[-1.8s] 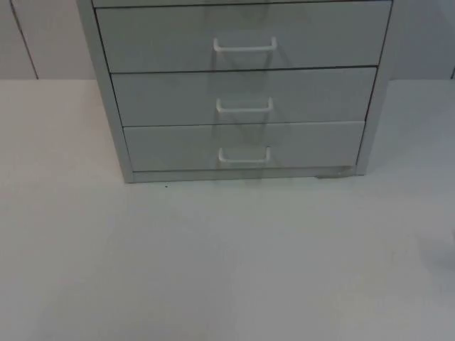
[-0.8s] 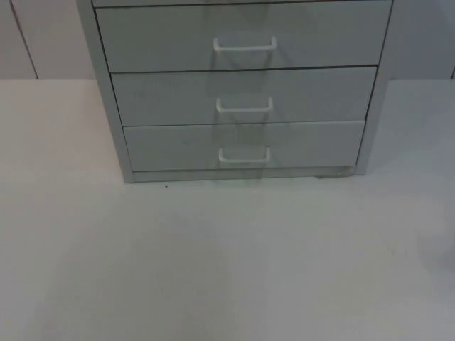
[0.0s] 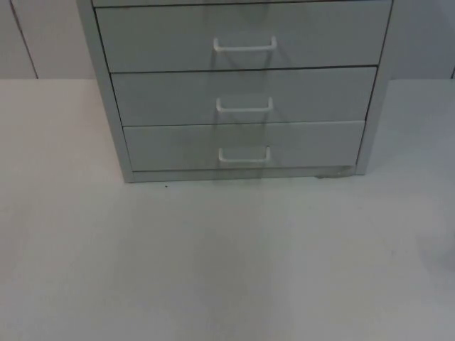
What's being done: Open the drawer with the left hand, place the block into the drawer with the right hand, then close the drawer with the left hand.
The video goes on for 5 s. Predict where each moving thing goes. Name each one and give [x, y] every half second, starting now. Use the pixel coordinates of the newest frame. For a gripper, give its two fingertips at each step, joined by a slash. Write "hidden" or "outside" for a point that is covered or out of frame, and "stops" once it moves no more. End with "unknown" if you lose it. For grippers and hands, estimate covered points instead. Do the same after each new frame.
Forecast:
robot's left gripper: outside [42, 89]/[105, 107] [164, 125]/[195, 186] [236, 172]/[245, 221] [260, 195]/[260, 225] [248, 165]/[249, 194] [244, 160]/[245, 187] [247, 161]/[249, 188] [246, 170]/[248, 194] [245, 181]/[246, 202] [244, 192]/[244, 195]

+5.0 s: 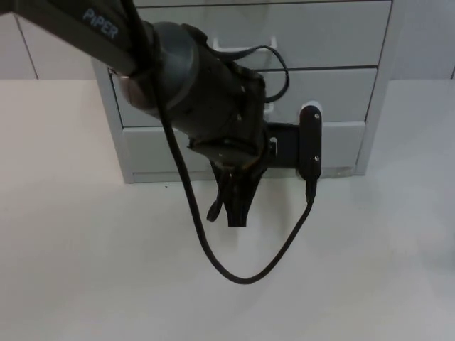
gray drawer with white handle: [244, 148] [248, 173] [248, 190] [247, 201] stops
robot's left gripper: [244, 192]/[244, 195] [255, 237]/[255, 240] [245, 304]/[245, 308] [244, 295]/[238, 337] [249, 234]/[244, 319] [253, 172]/[261, 265] [146, 108]/[190, 163] outside outside outside outside

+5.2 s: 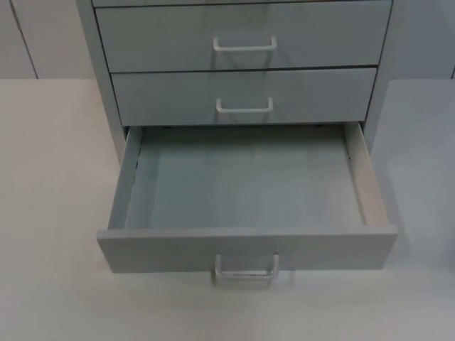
blue cube block: hidden hidden hidden hidden hidden hidden [453, 120] [351, 137] [299, 166] [287, 189] [288, 194]
robot's right gripper: outside outside outside outside outside outside outside [333, 141]/[372, 138] [271, 171]/[308, 166] [270, 205]/[304, 199] [267, 204]/[304, 198]

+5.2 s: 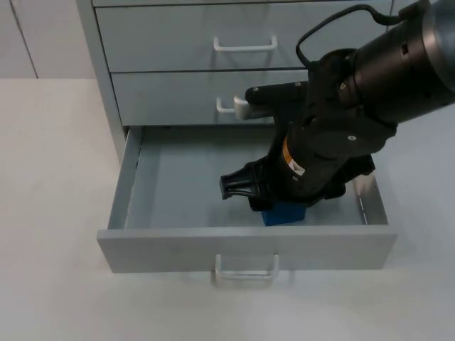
robot's left gripper: outside outside outside outside outside outside outside outside outside outside [191, 145]/[191, 145]
robot's right gripper: [268, 204]/[306, 198] [290, 94]/[334, 92] [347, 65]/[398, 56] [422, 129]/outside outside outside outside outside stops

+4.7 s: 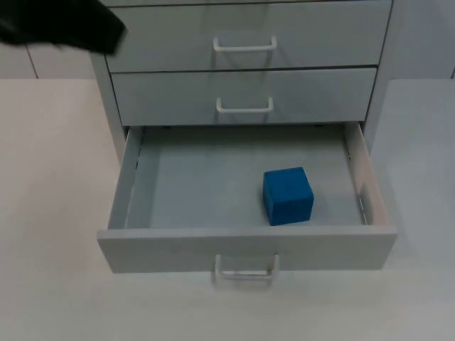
gray drawer with white handle: [247, 198] [247, 198] [247, 198] [247, 198] [247, 192] [247, 178] [245, 162] [244, 151] stops
blue cube block: [288, 196] [288, 196] [288, 196] [288, 196] [287, 185] [285, 163] [283, 140] hidden hidden hidden hidden
robot's left gripper: [120, 51]/[125, 54] [217, 184]/[217, 184] [234, 256]/[234, 256] [222, 267]/[222, 267] [236, 242]/[236, 242] [225, 213]/[225, 213] [211, 187]/[211, 187] [208, 169]/[208, 169] [203, 166]/[203, 166] [195, 178]/[195, 178] [226, 134]/[226, 134]

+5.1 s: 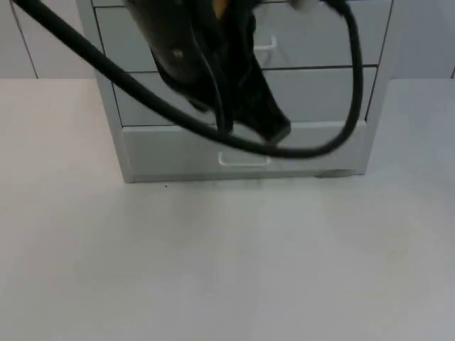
robot's left gripper: [227, 116]/[227, 116] [206, 41]/[207, 41] outside outside outside outside outside outside outside outside outside

